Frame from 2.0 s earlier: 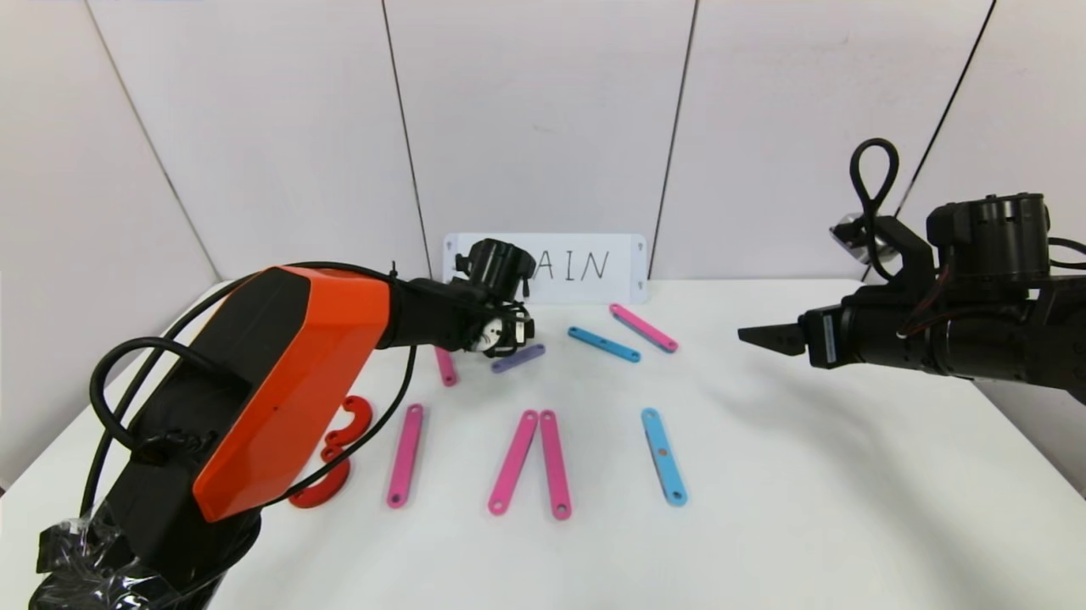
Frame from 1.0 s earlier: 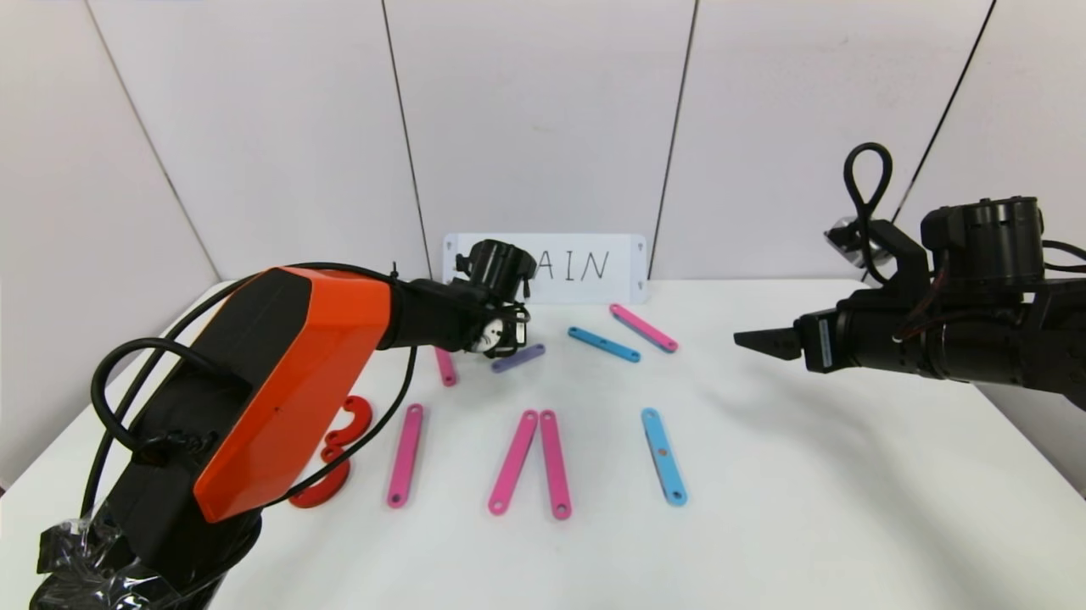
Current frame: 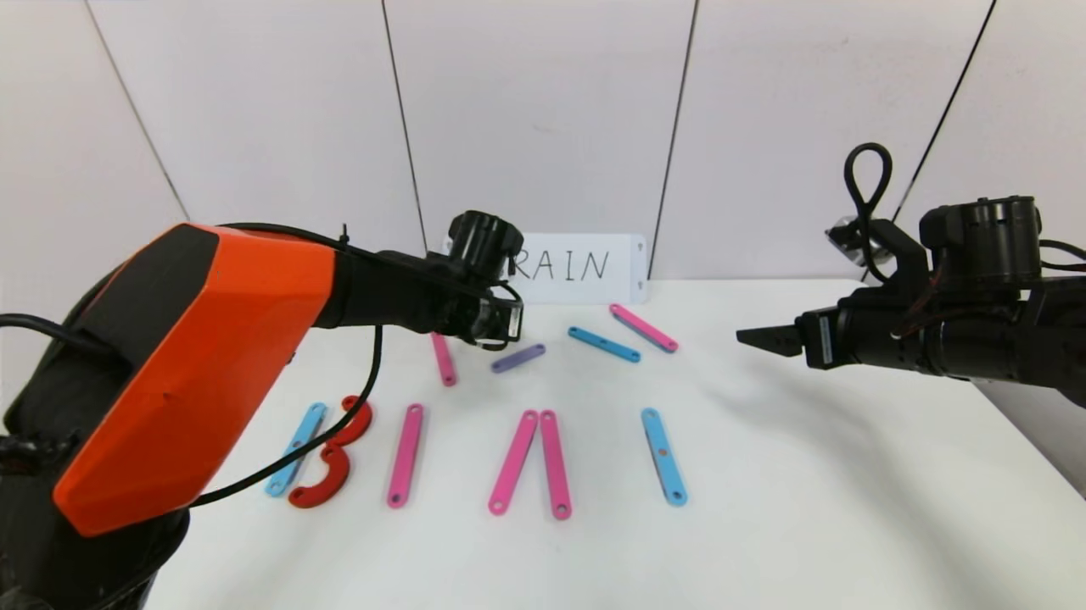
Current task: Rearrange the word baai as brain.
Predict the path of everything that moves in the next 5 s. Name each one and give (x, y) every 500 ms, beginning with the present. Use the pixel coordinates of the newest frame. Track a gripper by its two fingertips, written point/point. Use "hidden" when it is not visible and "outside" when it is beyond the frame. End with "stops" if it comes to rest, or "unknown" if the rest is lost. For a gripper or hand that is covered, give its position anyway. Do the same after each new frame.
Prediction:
robot's left gripper: (485, 318)/(495, 319) (463, 372)/(473, 375) (449, 407)/(459, 412) (446, 428)/(455, 434) (444, 426)/(452, 433) (444, 427)/(453, 434) (443, 426)/(451, 433) (437, 418)/(460, 437) (429, 396)/(482, 439) (426, 395)/(479, 438) (416, 389)/(469, 429)

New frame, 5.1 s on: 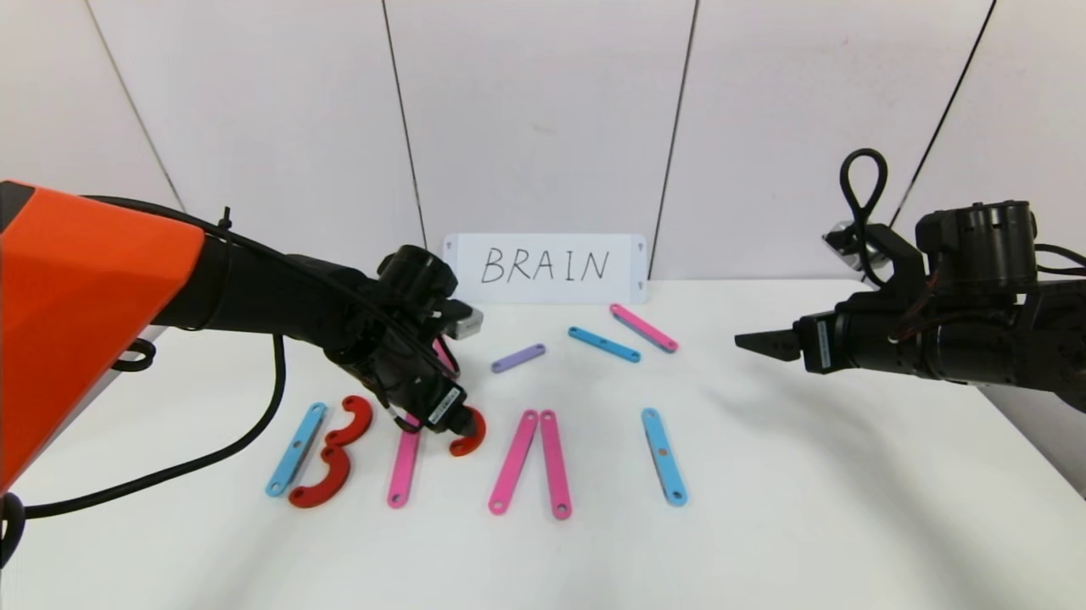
red curved piece: (470, 430) (470, 430) (469, 430) (465, 430) (459, 428) (451, 427) stops
robot's left gripper: (415, 388)/(469, 426) (421, 384)/(476, 421) (428, 388)/(485, 422) (425, 386)/(482, 421) (420, 385)/(477, 420) (411, 382)/(468, 416) (408, 379)/(466, 411) (424, 353)/(482, 382) (456, 337)/(511, 362) (476, 337)/(528, 360) (485, 339)/(535, 361)

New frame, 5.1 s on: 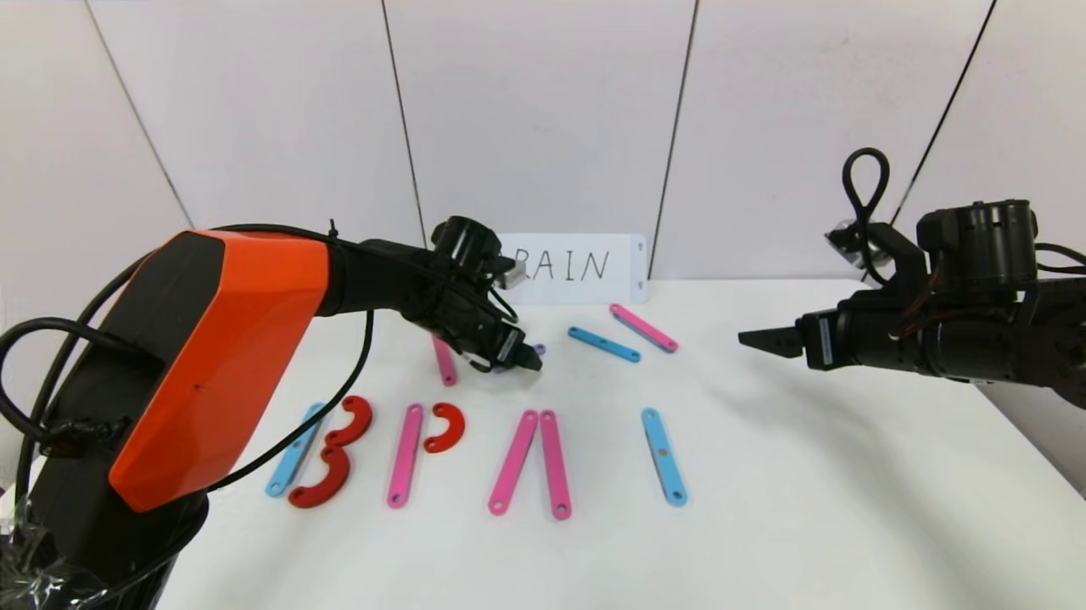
short purple strip: (518, 358) (518, 358) (518, 358) (512, 354) hidden hidden hidden (445, 424) (448, 449) (448, 468) (446, 482)
robot's left gripper: (486, 339)/(536, 362) (497, 337)/(547, 360) (501, 346)/(538, 363) (513, 353)/(520, 356) (505, 338)/(512, 341) (466, 338)/(476, 340) (432, 379)/(443, 376) (434, 421)/(446, 416) (437, 443)/(448, 437) (437, 463)/(449, 458) (434, 473)/(446, 467)

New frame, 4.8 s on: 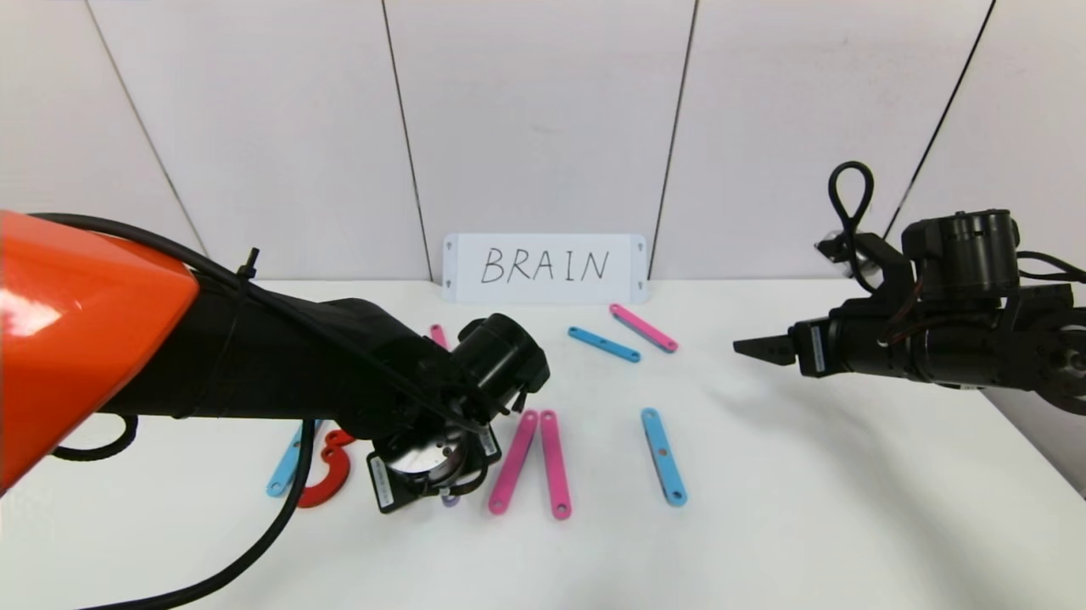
short purple strip: (446, 478) (445, 488) (445, 495) (443, 500) (444, 499) (446, 494) (446, 492) (446, 491) (442, 494) (429, 500) (420, 498)
robot's left gripper: (436, 469)/(447, 463) (434, 478)/(446, 473) (433, 485)/(445, 479) (429, 488)/(441, 483) (434, 484)/(446, 479) (435, 480)/(447, 475) (435, 479)/(446, 474) (436, 479)/(448, 474) (435, 479)/(449, 473) (409, 488)/(474, 460) (406, 485)/(489, 451)

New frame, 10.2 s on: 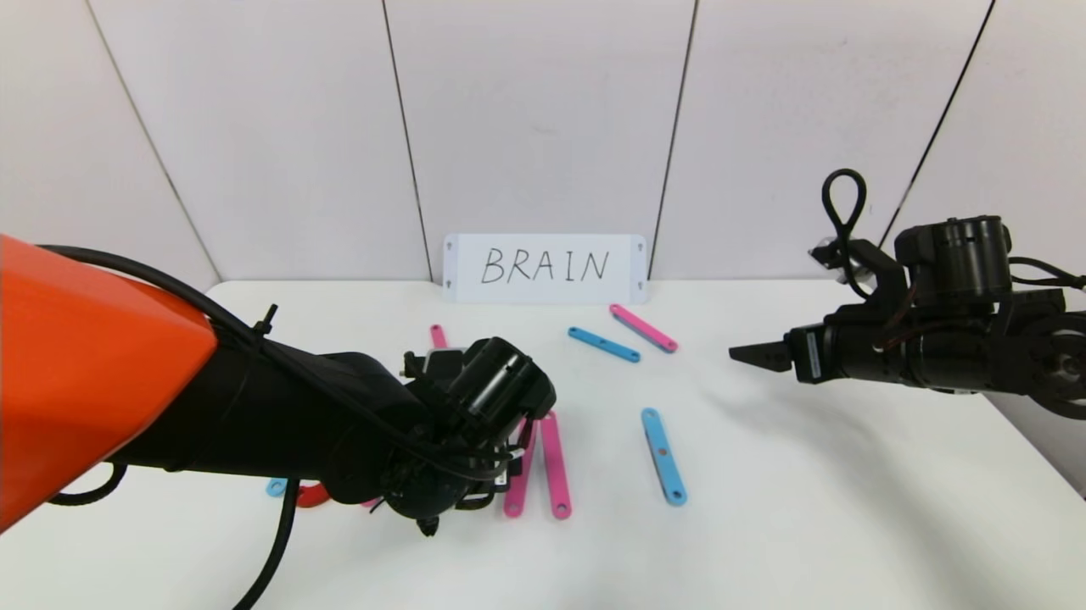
robot's left gripper: (416, 460)/(502, 454) (419, 437)/(502, 427) (418, 435)/(498, 425) (419, 433)/(499, 425) (420, 436)/(500, 427) (422, 445)/(504, 438) (416, 435)/(499, 430) (396, 432)/(477, 430) (378, 445)/(459, 440) (380, 456)/(462, 451) (384, 455)/(465, 450)

